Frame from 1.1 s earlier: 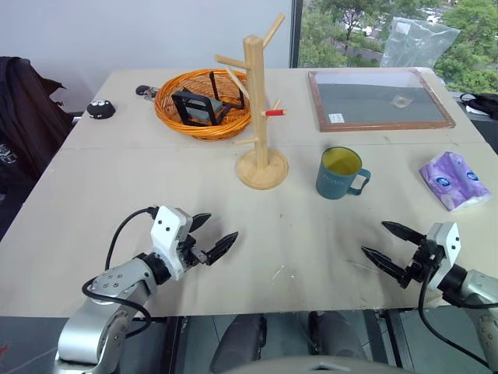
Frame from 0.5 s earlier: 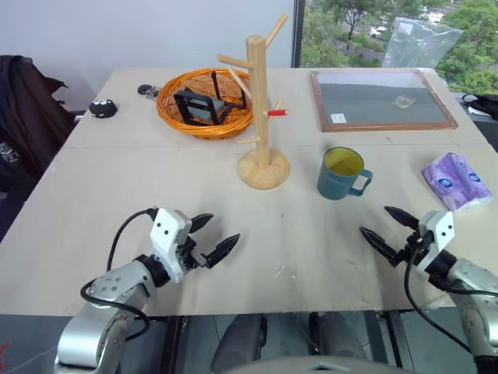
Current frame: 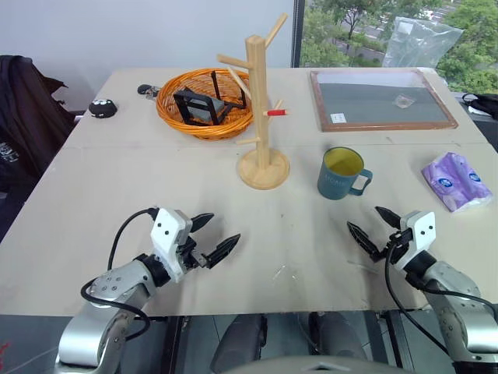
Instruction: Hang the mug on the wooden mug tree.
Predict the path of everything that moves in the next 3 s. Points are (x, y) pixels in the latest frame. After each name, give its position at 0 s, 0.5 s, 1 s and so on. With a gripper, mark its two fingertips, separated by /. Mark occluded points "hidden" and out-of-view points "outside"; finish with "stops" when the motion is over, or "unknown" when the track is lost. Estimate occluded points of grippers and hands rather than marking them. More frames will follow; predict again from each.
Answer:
teal mug with yellow interior: (342, 173) (342, 173) (347, 175) (335, 166) (315, 150) (298, 138) (281, 126)
left gripper: (215, 214)/(241, 234) (242, 200)/(263, 231) (254, 193)/(274, 228) (238, 183)/(267, 211) (223, 172)/(261, 196) (224, 176)/(261, 200) (225, 179)/(261, 204)
right gripper: (375, 206)/(347, 221) (389, 184)/(354, 190) (371, 177)/(365, 178) (351, 148)/(347, 151) (321, 115)/(321, 120) (303, 103)/(303, 108) (286, 91)/(286, 97)

